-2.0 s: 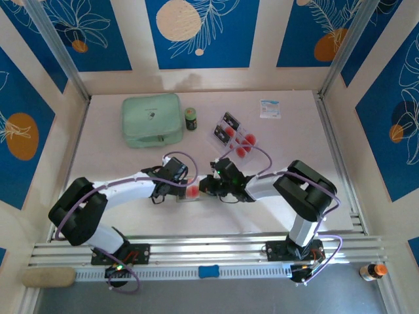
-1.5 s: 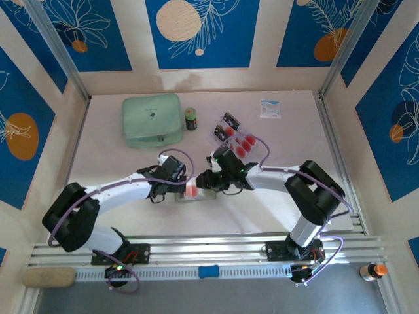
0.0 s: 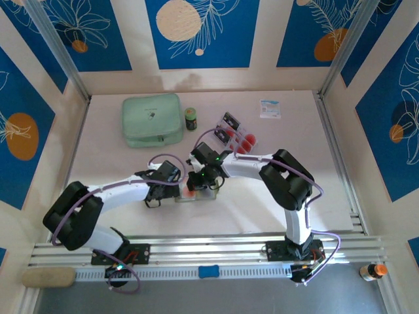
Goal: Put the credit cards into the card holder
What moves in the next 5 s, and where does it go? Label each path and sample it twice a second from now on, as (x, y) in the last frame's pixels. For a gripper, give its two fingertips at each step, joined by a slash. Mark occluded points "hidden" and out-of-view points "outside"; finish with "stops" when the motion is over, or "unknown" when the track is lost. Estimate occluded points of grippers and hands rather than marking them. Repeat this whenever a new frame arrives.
robot's left gripper: (149, 192)/(171, 189) (148, 192)/(171, 189) (148, 192)/(171, 189) (148, 192)/(171, 189) (148, 192)/(171, 189) (149, 192)/(171, 189) (148, 192)/(171, 189) (145, 186)/(169, 181) (145, 186)/(169, 181) (147, 187)/(170, 182) (153, 184)/(176, 180)
robot's right gripper: (191, 189)/(191, 189) (194, 181)/(194, 181) (198, 184)/(198, 184) (191, 186)/(191, 186) (193, 183)/(193, 183) (196, 185)/(196, 185) (192, 187)/(192, 187) (194, 184)/(194, 184) (193, 186)/(193, 186) (192, 190)/(192, 190) (195, 173)/(195, 173)

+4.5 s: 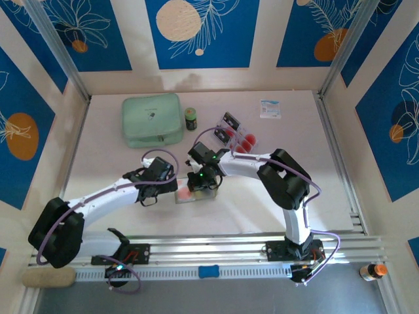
robot's left gripper: (147, 187)/(170, 182) (153, 184)/(176, 180) (162, 177)/(185, 174) (174, 182)/(197, 182) (175, 183)/(198, 184) (175, 184)/(197, 184) (173, 184)/(196, 185) (171, 187)/(194, 187) (171, 187)/(193, 187) (164, 182)/(187, 182) (153, 180)/(177, 178)
robot's right gripper: (192, 190)/(192, 190) (195, 173)/(195, 173) (207, 169)/(207, 169) (210, 172)/(210, 172) (209, 176)/(209, 176) (204, 181)/(204, 181) (203, 180)/(203, 180) (201, 177)/(206, 178) (198, 178)/(204, 180) (191, 177)/(197, 178) (180, 178)/(186, 179)

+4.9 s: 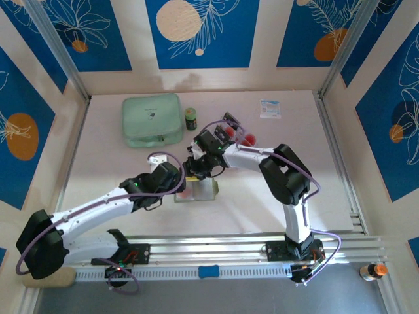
white card with red circles: hidden hidden hidden (238, 149) (238, 149) (238, 149) (238, 150) (239, 149) (240, 148) (241, 147) (231, 154)
robot's left gripper: (155, 180)/(179, 178) (150, 182)/(174, 179) (154, 183)/(177, 181) (161, 182)/(184, 181) (164, 183)/(187, 181) (164, 183)/(187, 182) (164, 183)/(187, 182) (164, 183)/(187, 182) (164, 182)/(187, 181) (165, 182)/(188, 181) (166, 178)/(189, 178)
robot's right gripper: (181, 177)/(187, 178) (178, 179)/(184, 180) (179, 173)/(185, 175) (201, 147)/(207, 148) (229, 143)/(235, 142) (236, 145)/(242, 142) (237, 145)/(240, 144) (237, 146)/(239, 145) (237, 144)/(238, 144) (237, 141)/(237, 141) (233, 142)/(233, 142)

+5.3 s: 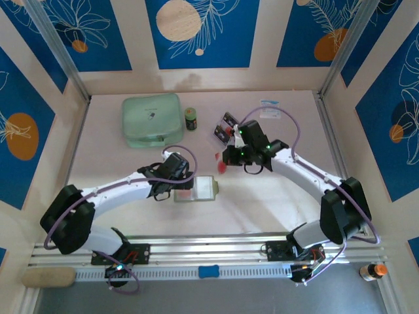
white card with red circles: (221, 163) (206, 173) (201, 177) (199, 179) (198, 181) (196, 182) (194, 184) stops
robot's left gripper: (164, 177)/(187, 178) (162, 180)/(185, 181) (159, 185)/(182, 186) (157, 186)/(180, 188) (157, 186)/(180, 188) (157, 187)/(180, 188) (156, 187)/(179, 188) (156, 187)/(179, 188) (154, 185)/(177, 187) (151, 189)/(175, 189) (151, 189)/(175, 189)
robot's right gripper: (225, 158)/(225, 158) (211, 169)/(211, 169) (205, 173)/(205, 173) (203, 175)/(203, 175) (202, 177)/(202, 177) (201, 178)/(201, 178) (199, 180)/(199, 180) (198, 182)/(198, 182) (199, 183)/(199, 183) stops

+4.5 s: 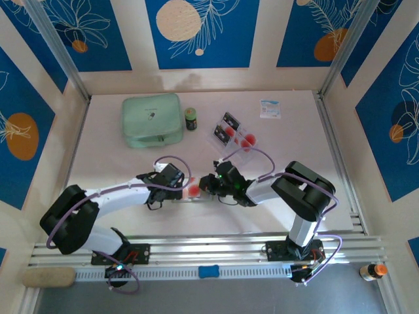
white card with red circles: (194, 187) (194, 187) (193, 187) (193, 188) (193, 188) (192, 188) (190, 189) (187, 189) (183, 189) stops
robot's left gripper: (151, 189)/(175, 189) (151, 189)/(175, 189) (151, 190)/(174, 190) (151, 190)/(175, 189) (151, 190)/(175, 190) (151, 189)/(175, 189) (145, 185)/(169, 182) (146, 190)/(168, 187) (146, 192)/(169, 188) (143, 188)/(166, 184) (142, 192)/(165, 188)
robot's right gripper: (200, 183)/(200, 183) (201, 183)/(201, 183) (199, 184)/(199, 184) (199, 185)/(199, 185) (199, 186)/(199, 186) (194, 185)/(197, 186) (198, 178)/(202, 178) (195, 186)/(195, 186) (188, 186)/(188, 186) (192, 184)/(192, 184) (193, 187)/(193, 187)

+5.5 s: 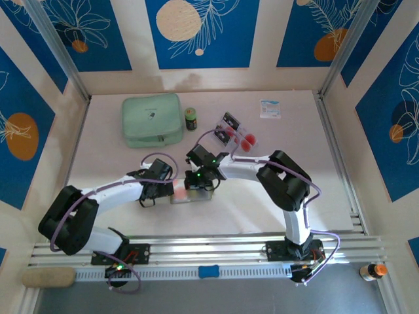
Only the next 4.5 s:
olive card holder with clear sleeves: (192, 190) (191, 190) (191, 190) (193, 189) (195, 189) (200, 189) stops
white card with red circles: (179, 190) (179, 190) (179, 190) (181, 190) (183, 190) (189, 189) stops
robot's left gripper: (143, 192)/(166, 188) (143, 192)/(166, 188) (145, 182)/(168, 177) (154, 179)/(176, 173) (164, 183)/(186, 178) (178, 177)/(200, 174) (183, 177)/(205, 176) (181, 180)/(204, 181) (179, 181)/(202, 182) (178, 181)/(201, 183)
robot's right gripper: (188, 188)/(188, 188) (189, 186)/(189, 186) (207, 181)/(215, 181) (210, 184)/(219, 183) (220, 182)/(220, 182) (229, 177)/(234, 177) (224, 172)/(226, 173) (216, 179)/(216, 179) stops

